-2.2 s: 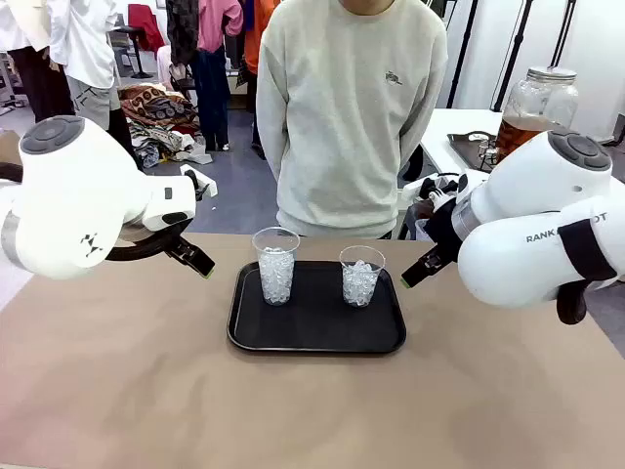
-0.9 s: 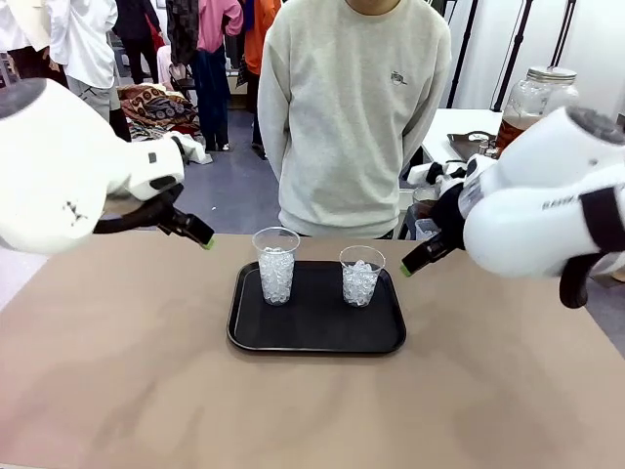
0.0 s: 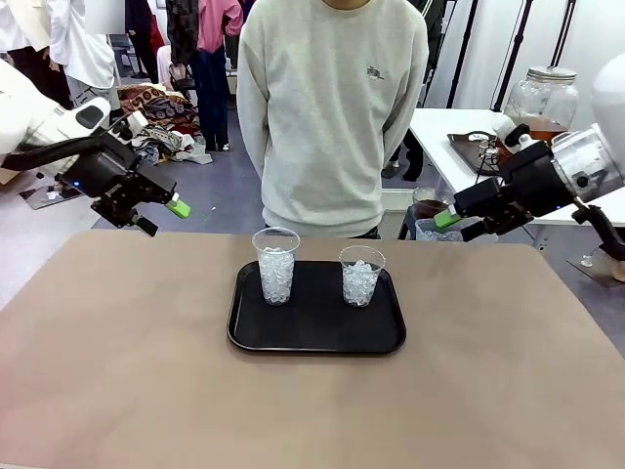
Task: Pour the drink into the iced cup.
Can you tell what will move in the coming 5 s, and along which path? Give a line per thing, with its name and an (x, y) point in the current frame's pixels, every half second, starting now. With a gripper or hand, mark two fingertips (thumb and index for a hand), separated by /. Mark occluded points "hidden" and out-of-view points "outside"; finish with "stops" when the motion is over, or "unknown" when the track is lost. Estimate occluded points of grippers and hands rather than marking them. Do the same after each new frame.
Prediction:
hand on the left: outside outside outside outside outside outside outside outside outside (243, 170)/(243, 187) (278, 196)/(285, 221)
robot's left gripper: (184, 214)/(155, 231) (182, 218)/(153, 235) (178, 213)/(150, 233) (168, 196)/(148, 226) (161, 193)/(151, 231) stops
robot's right gripper: (463, 238)/(439, 223) (466, 242)/(443, 227) (465, 243)/(443, 222) (473, 235)/(461, 198) (467, 237)/(464, 194) (463, 244)/(461, 199) stops

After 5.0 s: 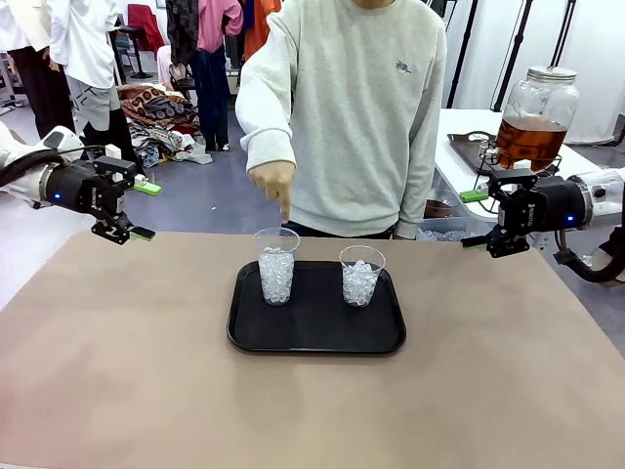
hand on the left: (278, 196)/(285, 221) (273, 199)/(281, 223) (269, 201)/(276, 225) (268, 201)/(275, 226) (268, 200)/(275, 225) (267, 198)/(273, 223) (266, 198)/(272, 223) (268, 194)/(276, 220) (269, 188)/(277, 212) stops
robot's left gripper: (157, 195)/(153, 235) (157, 195)/(153, 235) (157, 195)/(153, 235) (158, 194)/(156, 231) (161, 203)/(165, 222) (160, 209)/(165, 225) (166, 215)/(176, 220) (188, 234)/(197, 223) (202, 242)/(207, 227) (201, 242)/(206, 227) (211, 252)/(217, 230)

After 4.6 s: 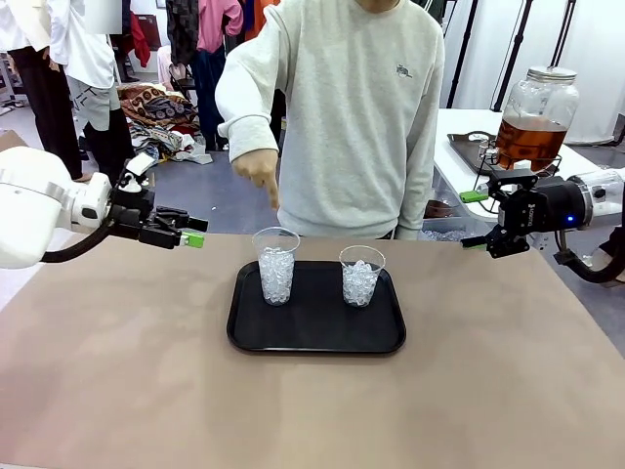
hand on the left: (269, 185)/(275, 208) (268, 189)/(276, 213) (267, 192)/(275, 216) (268, 193)/(274, 218) (270, 193)/(277, 218) (265, 180)/(273, 199) (265, 178)/(268, 187) (277, 200)/(274, 206) outside outside outside
robot's left gripper: (202, 243)/(207, 227) (214, 253)/(219, 231) (230, 263)/(230, 240) (242, 274)/(243, 251) (249, 281)/(252, 257) (248, 283)/(252, 259) (251, 281)/(255, 257) (257, 280)/(260, 256) (267, 281)/(270, 257) (277, 281)/(281, 257) (284, 281)/(287, 257)

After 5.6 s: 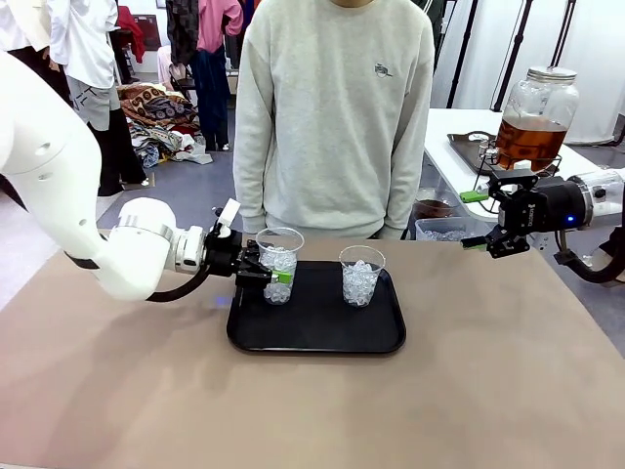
tall clear plastic cup with ice: (278, 266) (279, 265) (283, 231) (288, 186) stops
hand on the left: outside outside outside (270, 215)/(259, 222) (297, 143)/(270, 144) (322, 133)/(261, 131) (320, 153)/(271, 149) (319, 161)/(274, 158) stops
robot's left gripper: (290, 279)/(292, 261) (293, 275)/(295, 263) (297, 237)/(299, 226) (307, 189)/(307, 180) stops

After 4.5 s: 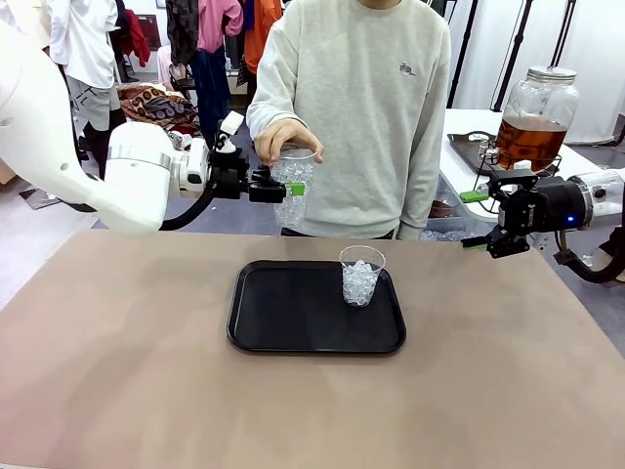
tall clear plastic cup with ice: (292, 185) (292, 184) (294, 181) (292, 181) (290, 182) (284, 184) (281, 182) (344, 175) (412, 169) (446, 181) (460, 180)
hand on the left: (319, 160)/(274, 158) (318, 159)/(274, 157) (320, 157)/(278, 155) (318, 156)/(276, 154) (316, 158)/(273, 157) (308, 159)/(266, 160) (307, 158)/(269, 159) (360, 151)/(352, 159) (431, 149)/(443, 144) (478, 145)/(489, 139) (489, 141)/(497, 135)
hand on the right: outside outside outside outside outside outside outside (380, 196)/(388, 209) (399, 160)/(427, 166) (443, 178)/(461, 174) (458, 176)/(474, 171)
robot's left gripper: (306, 191)/(307, 183) (305, 192)/(306, 182) (291, 194)/(293, 178) (258, 209)/(262, 191) (225, 231)/(231, 209) (219, 231)/(225, 209) stops

